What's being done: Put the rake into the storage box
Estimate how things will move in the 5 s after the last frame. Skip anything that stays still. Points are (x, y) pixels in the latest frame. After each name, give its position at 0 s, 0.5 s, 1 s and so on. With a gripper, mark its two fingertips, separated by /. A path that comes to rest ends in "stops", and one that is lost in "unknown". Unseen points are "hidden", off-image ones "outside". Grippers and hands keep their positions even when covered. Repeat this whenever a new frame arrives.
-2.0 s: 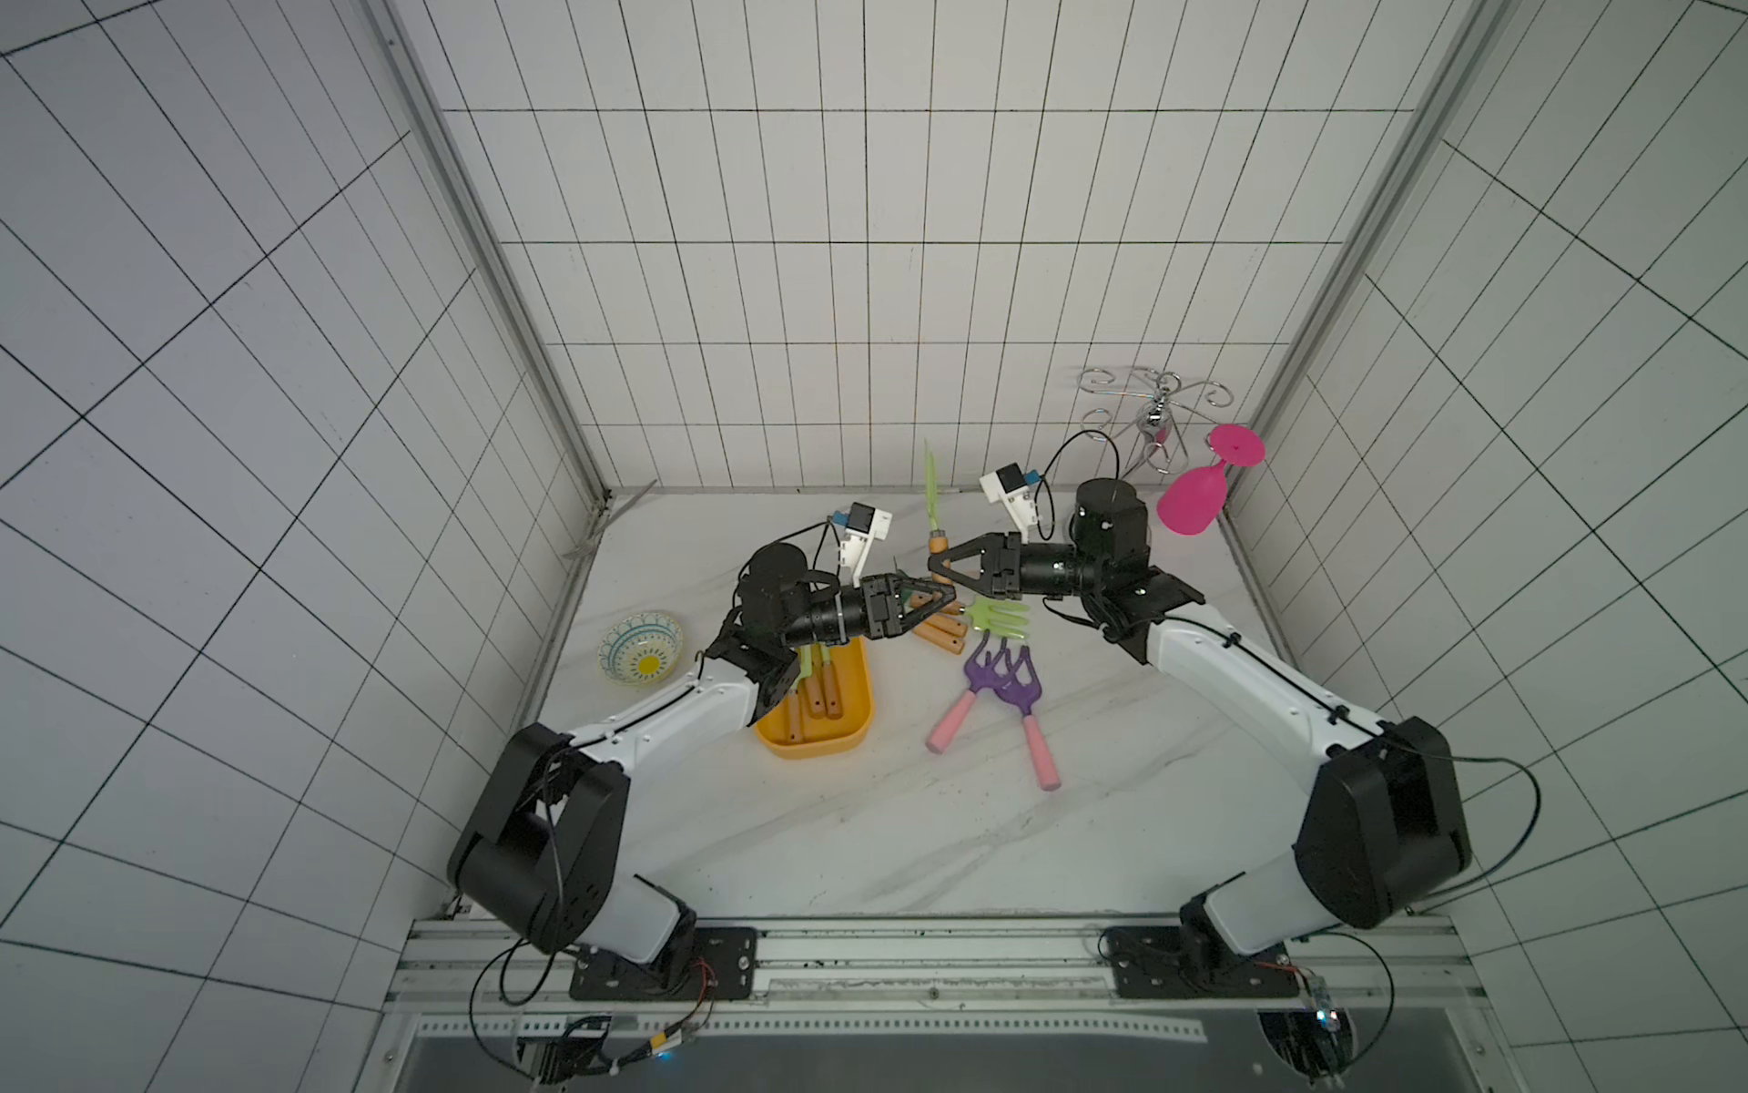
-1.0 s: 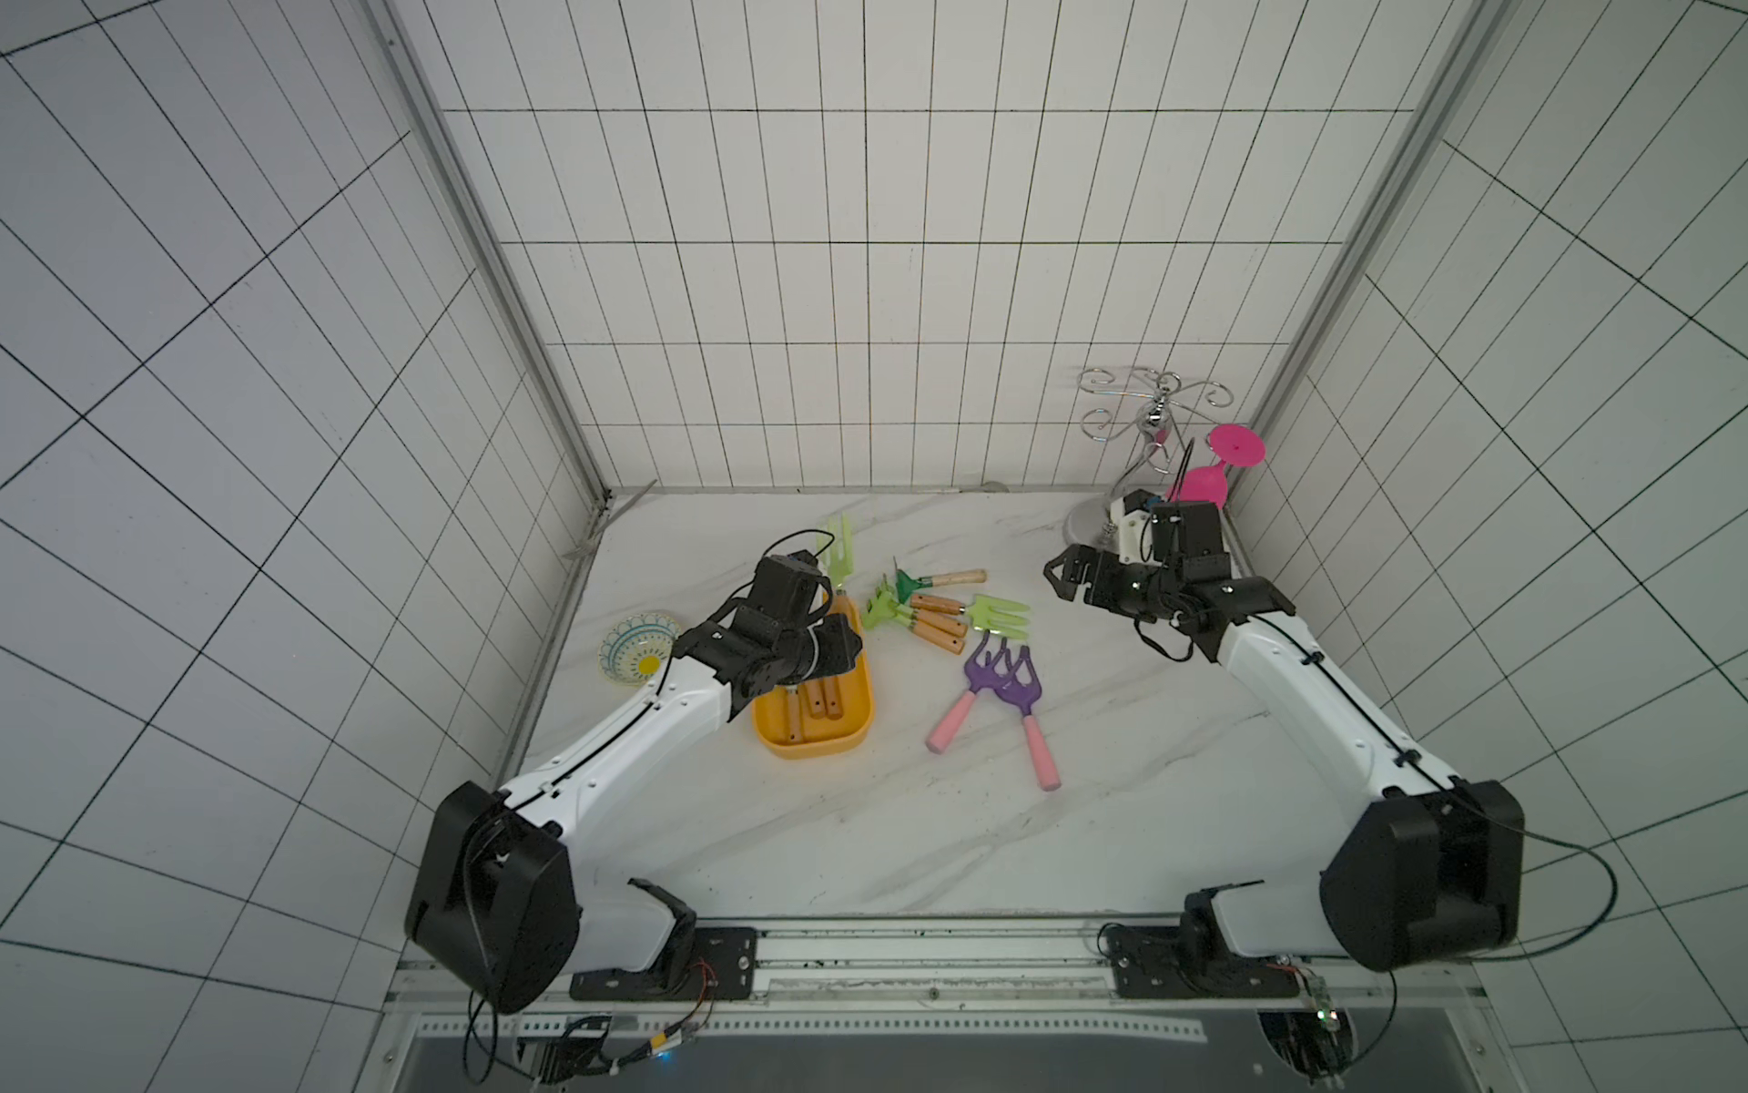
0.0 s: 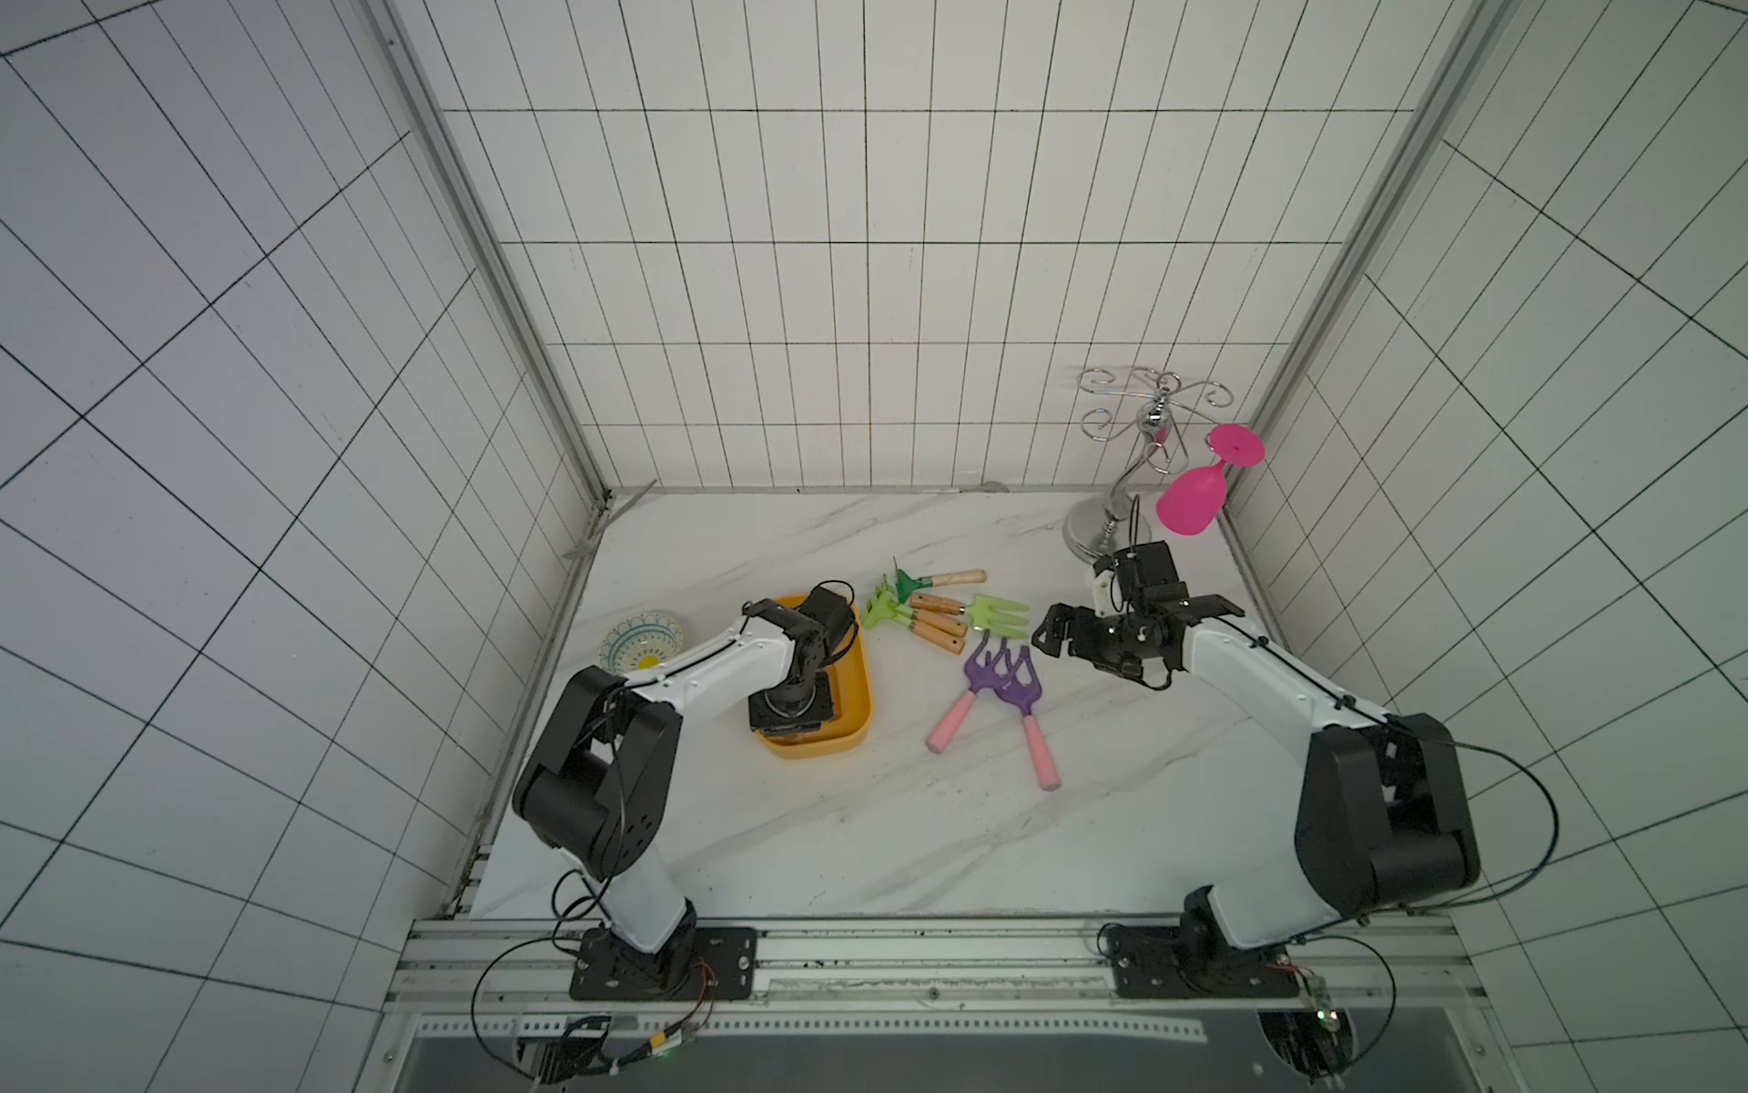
purple fork with pink handle: (964, 694) (964, 694) (964, 694) (964, 694) (964, 694) (964, 694) (964, 694) (964, 694) (964, 694) (951, 721) (940, 740)
robot's left gripper: (780, 731)/(799, 728) (770, 679)/(808, 676) (767, 640)/(805, 637) (768, 639)/(805, 638) (770, 643)/(807, 642) (768, 647)/(805, 646) (771, 651)/(808, 650) (774, 653)/(811, 652) (775, 654)/(812, 654) (777, 658)/(813, 657) (791, 659)/(826, 658)
robot's right gripper: (1033, 640)/(1089, 658) (1007, 631)/(1062, 635) (990, 593)/(1032, 582) (950, 615)/(987, 595) (949, 615)/(984, 590) (942, 597)/(977, 574) (947, 617)/(983, 592) (949, 621)/(985, 592) (933, 610)/(963, 582) (933, 615)/(946, 602) (949, 627)/(957, 617)

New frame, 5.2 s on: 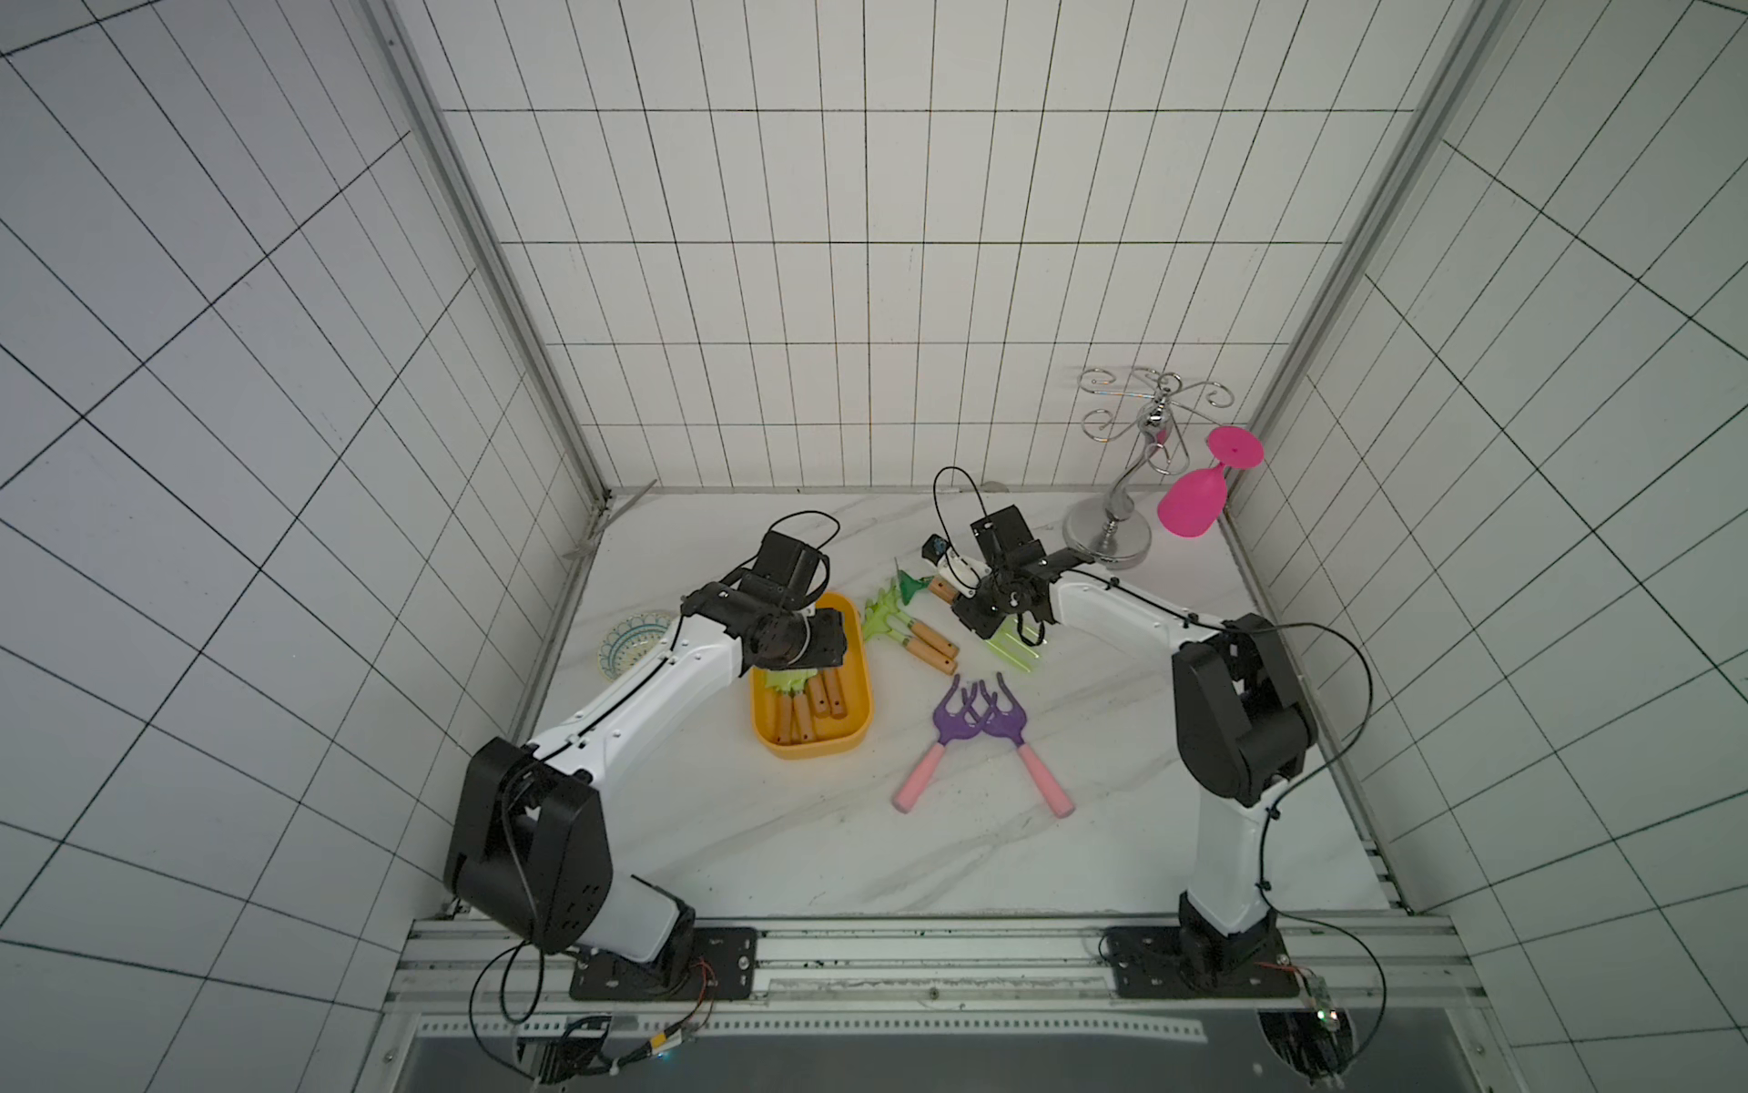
light green hand fork with wooden handle: (989, 626) (955, 646) (950, 644) (953, 637) (948, 637) (934, 642) (923, 626) (924, 609) (925, 592) stops
robot's left gripper: (810, 649)/(845, 647) (880, 635)/(901, 618) (900, 670)/(920, 649) (899, 660)/(917, 640) (906, 658)/(914, 649) (898, 657)/(906, 648) (895, 634)/(904, 627) (912, 615)/(926, 618) (905, 626)/(921, 634) (900, 607)/(916, 615) (915, 611)/(932, 619)
robot's right gripper: (956, 611)/(964, 600) (942, 646)/(949, 630) (929, 642)/(936, 627) (917, 648)/(923, 634) (915, 648)/(921, 634) (912, 673)/(938, 619) (985, 603)/(1045, 571) (998, 552)/(1018, 583) (978, 538)/(984, 580) (960, 548)/(966, 590) (926, 546)/(929, 578)

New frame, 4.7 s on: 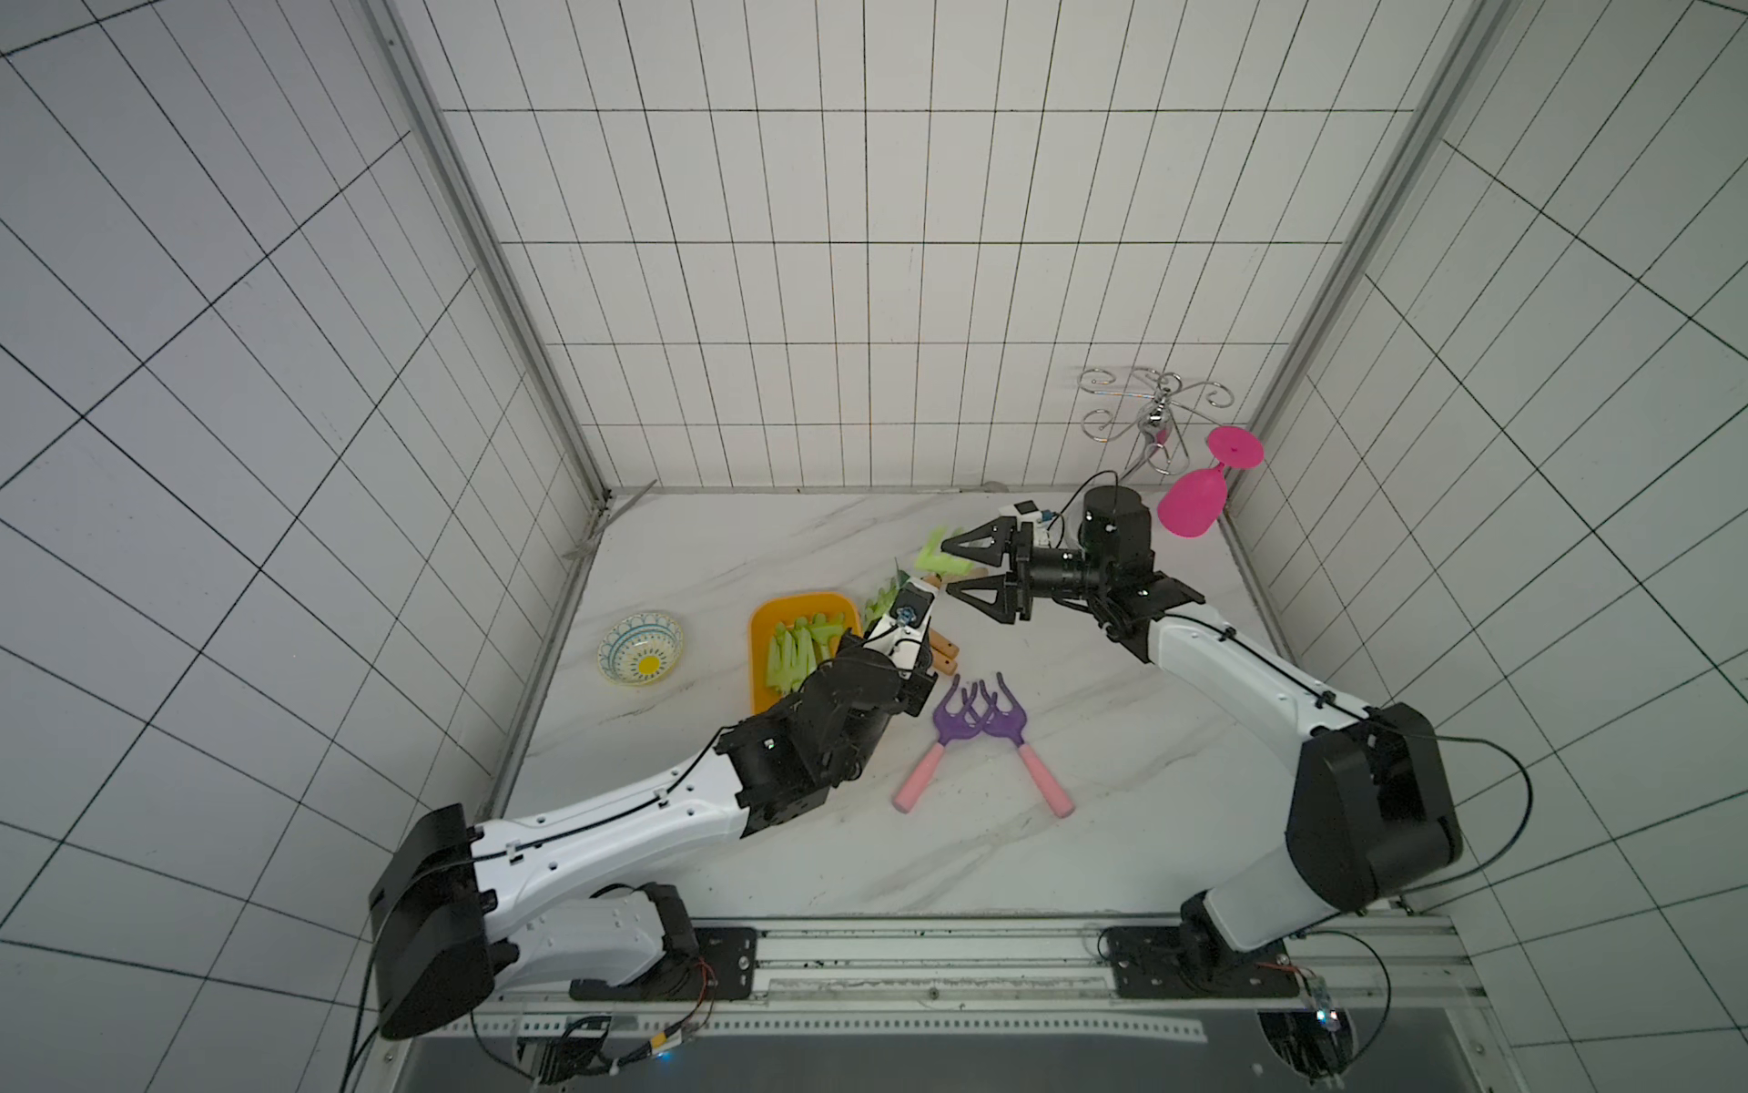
light green hand fork with wooden handle: (931, 585) (937, 582) (939, 584) (949, 571) (945, 568) (934, 574) (931, 577) (899, 587) (844, 641) (800, 683) hidden
robot's left gripper: (907, 610)/(923, 618) (919, 614)/(935, 622) (919, 619)/(936, 627) (881, 614)/(936, 637) (893, 625)/(942, 641) (903, 630)/(931, 634) (927, 637)/(943, 639) (899, 649)/(913, 649) (832, 694)/(846, 690) (818, 719)/(831, 713) (806, 724)/(819, 718)
robot's right gripper: (941, 545)/(946, 587) (926, 548)/(929, 575) (935, 568)/(937, 574) (948, 551)/(949, 555) (937, 551)/(939, 553) (923, 562)/(926, 563) (922, 563)/(925, 565) (915, 571)/(947, 583) (967, 608)/(1020, 603) (981, 636)/(1038, 627) (977, 651)/(1033, 643)

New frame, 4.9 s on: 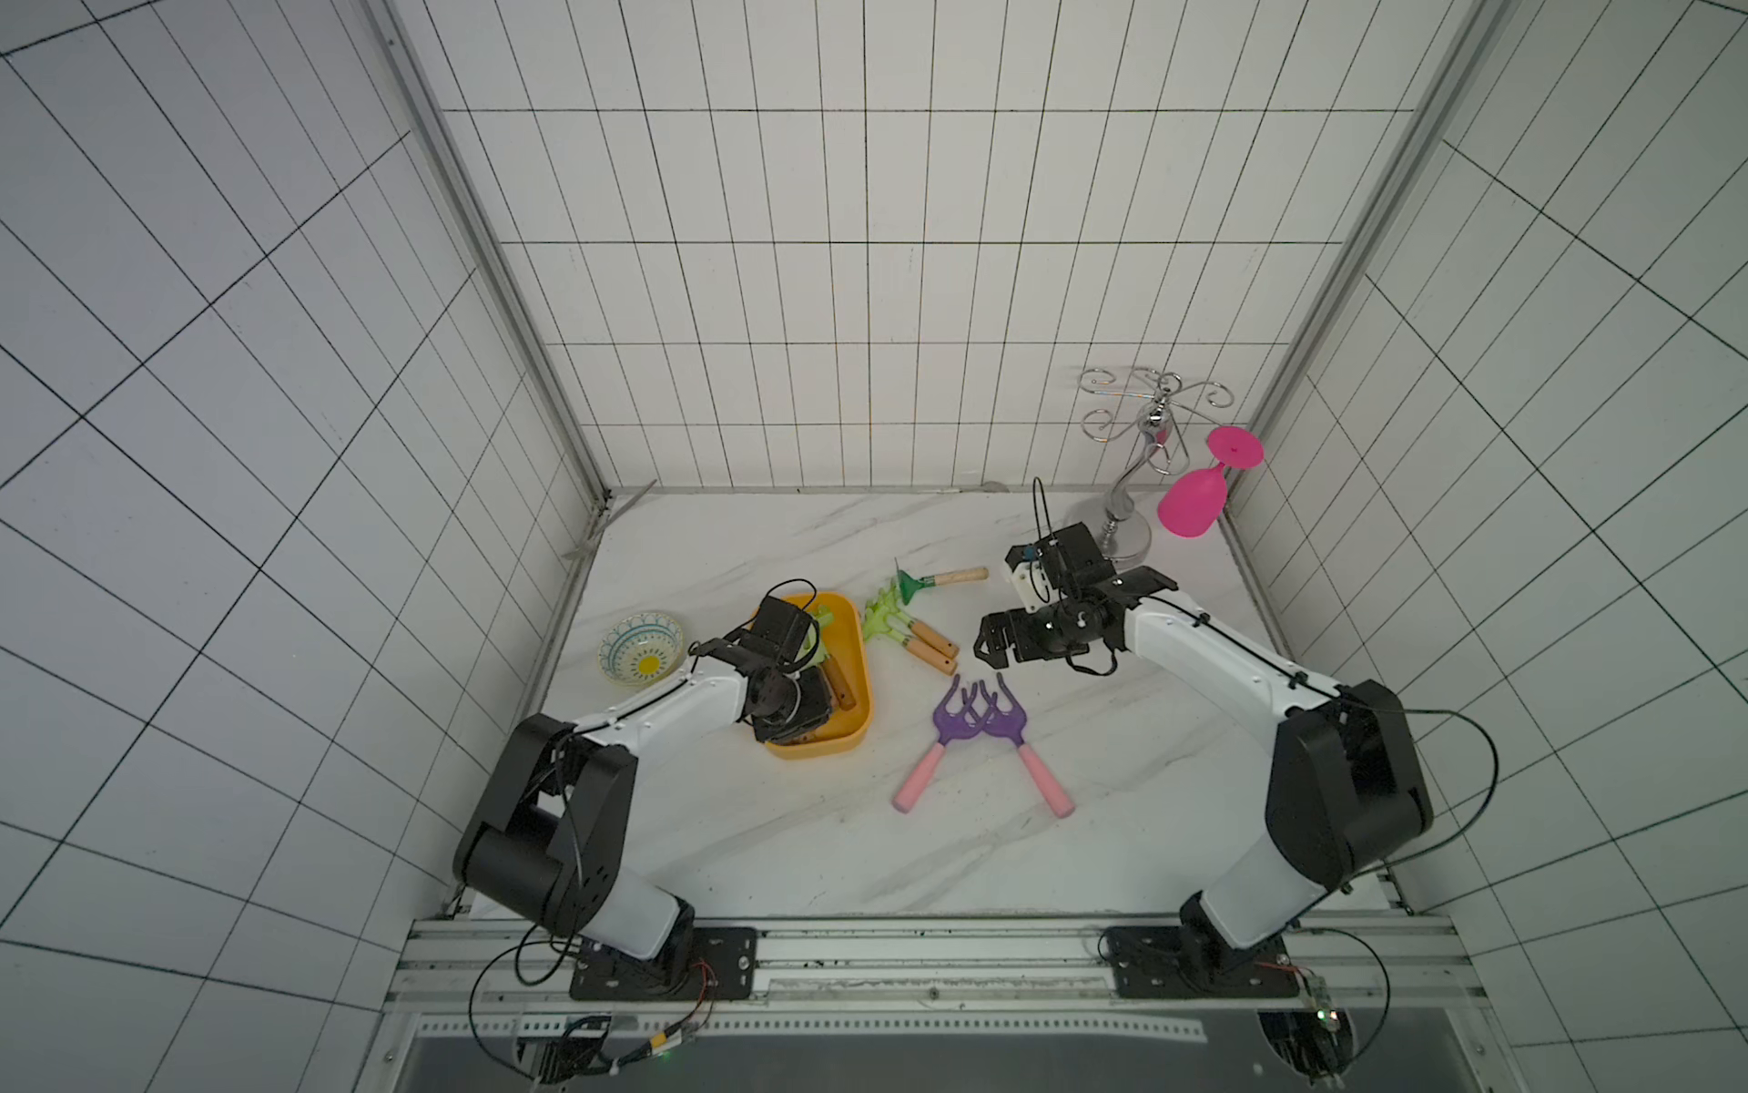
light green rake with wooden handle: (915, 620) (915, 620) (915, 620) (915, 620) (913, 624) (912, 626) (914, 626) (918, 624) (927, 621) (934, 591) (933, 556)
dark green rake with wooden handle: (940, 582) (940, 582) (940, 582) (940, 582) (940, 582) (940, 582) (943, 582) (957, 577) (977, 566) stops
robot's left gripper: (812, 723)/(825, 717) (804, 728)/(818, 722) (788, 730)/(815, 718) (770, 663)/(804, 653) (763, 658)/(798, 650) (756, 660)/(792, 653) (755, 660)/(791, 654) (753, 663)/(788, 657) (756, 666)/(791, 659) (790, 656)/(824, 647) (867, 616)/(897, 603)
robot's right gripper: (977, 651)/(1033, 643) (970, 641)/(1025, 632) (950, 622)/(999, 606) (935, 629)/(969, 611) (933, 632)/(964, 615) (926, 627)/(960, 609) (919, 639)/(950, 621) (929, 652)/(950, 639) (938, 651)/(950, 643) (951, 627)/(964, 620) (946, 597)/(960, 590)

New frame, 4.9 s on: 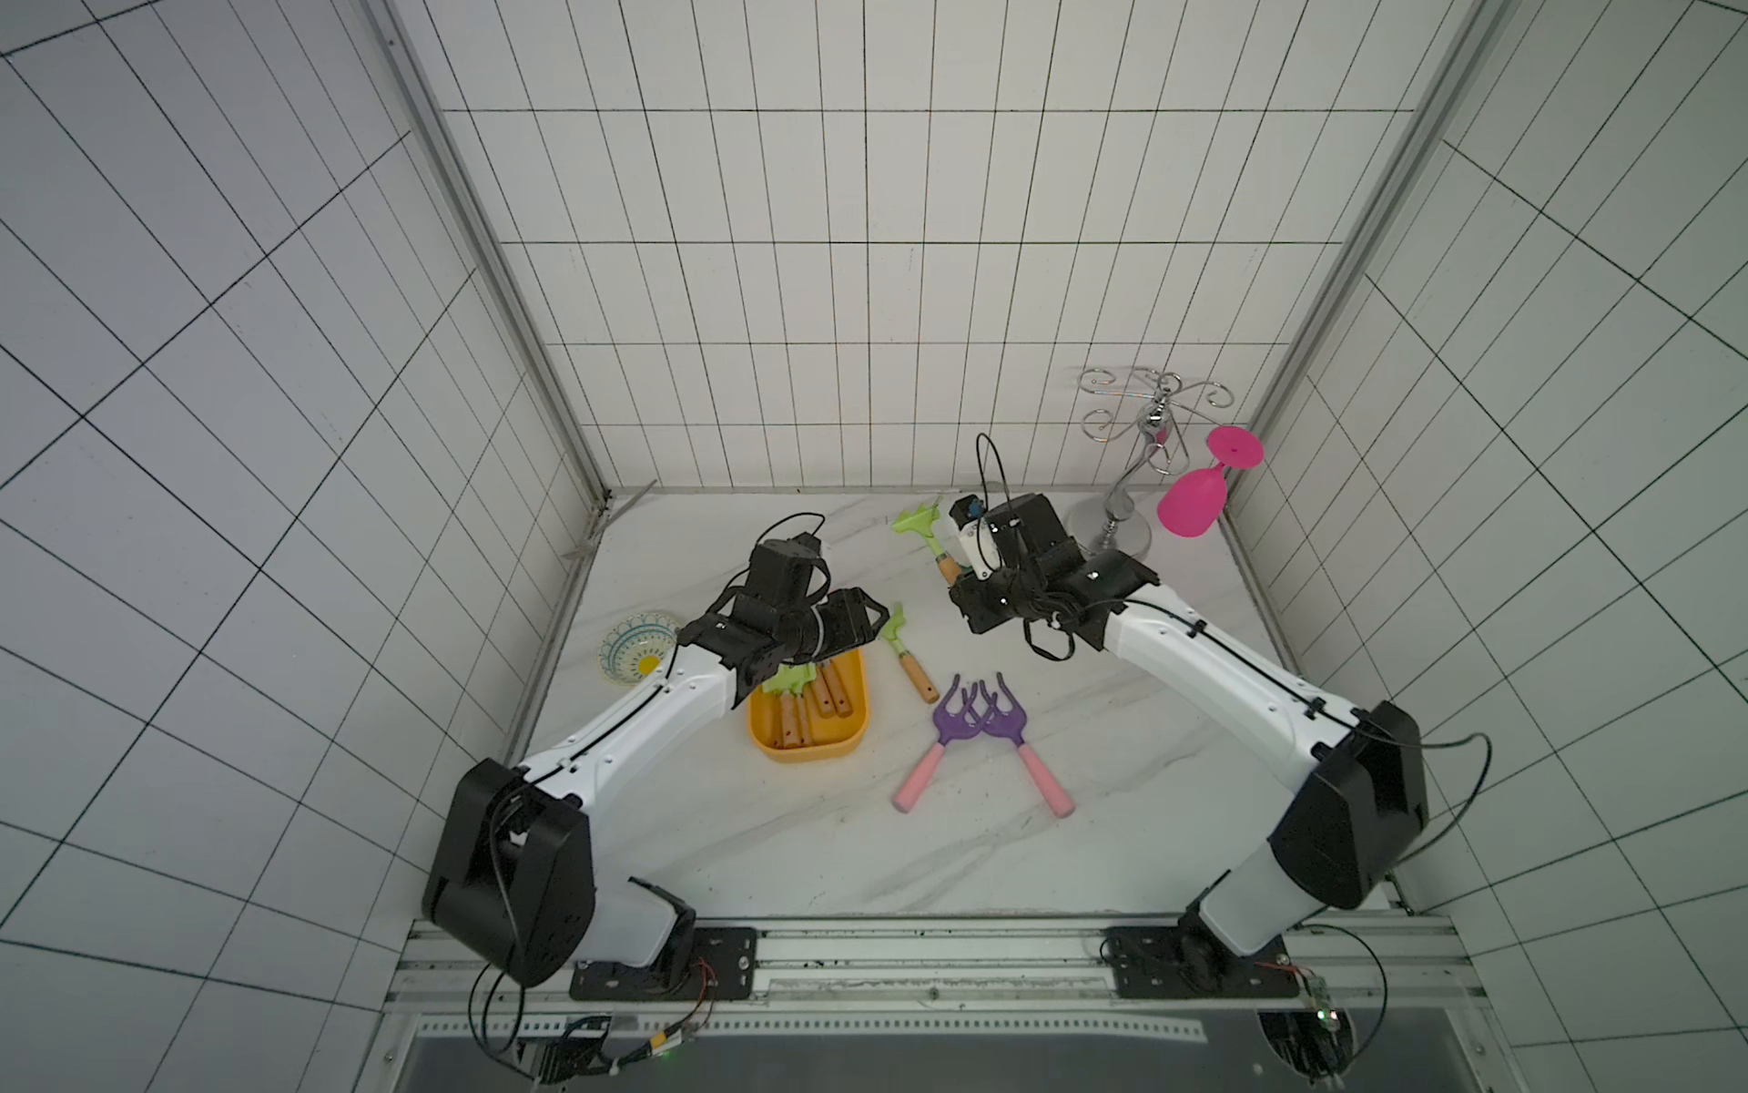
light green rake with wooden handle: (937, 552) (919, 573) (903, 591) (883, 600) (830, 634) (830, 663) stops
robot's left gripper: (856, 627)/(887, 615) (898, 595)/(926, 585) (916, 591)/(927, 587) (886, 598)/(896, 594) (839, 640)/(849, 637) (832, 662)/(842, 659) (833, 675)/(849, 670) (801, 674)/(848, 659) (784, 661)/(835, 646) (779, 654)/(831, 640) (822, 640)/(868, 623)
robot's right gripper: (952, 597)/(966, 590) (932, 625)/(946, 618) (921, 636)/(935, 629) (925, 627)/(972, 602) (969, 645)/(1018, 626) (957, 659)/(1003, 641) (928, 683)/(971, 661) (916, 679)/(953, 657) (905, 683)/(933, 666) (918, 675)/(929, 668) (923, 631)/(934, 625)

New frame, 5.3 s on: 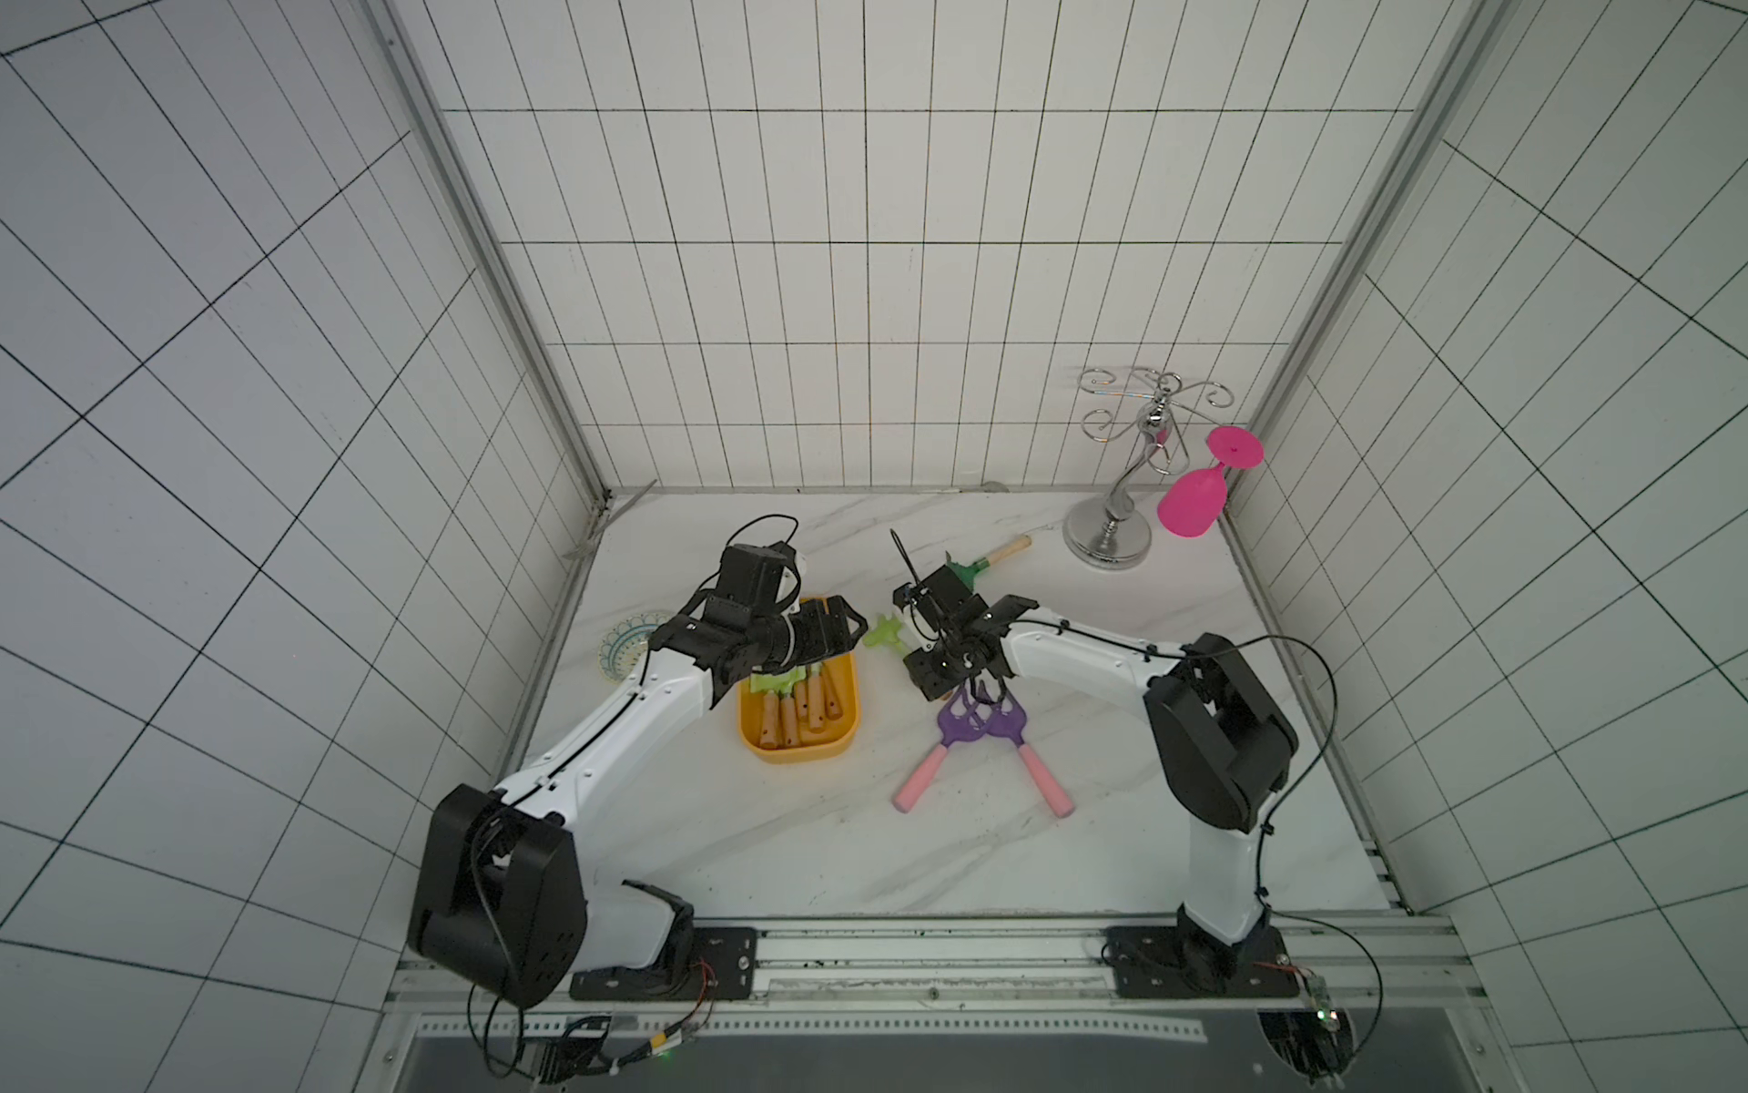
light green rake with wooden handle: (907, 653) (905, 649) (907, 627) (909, 614) (906, 609) (904, 609) (909, 618) (830, 639) (815, 684) stops
robot's left gripper: (818, 642)/(864, 625) (801, 651)/(849, 635) (809, 658)/(857, 642) (848, 635)/(895, 619) (882, 618)/(923, 600) (908, 607)/(922, 600) (912, 609)/(920, 605) (838, 633)/(846, 630) (821, 679)/(830, 676) (826, 681)/(843, 677) (784, 657)/(843, 647)
robot's right gripper: (914, 679)/(941, 662) (922, 691)/(939, 679) (928, 677)/(940, 669) (924, 646)/(937, 639) (921, 655)/(933, 647) (918, 652)/(931, 645) (917, 638)/(961, 610) (947, 645)/(994, 618) (959, 670)/(1005, 644) (966, 663)/(1012, 640) (983, 663)/(1031, 644)

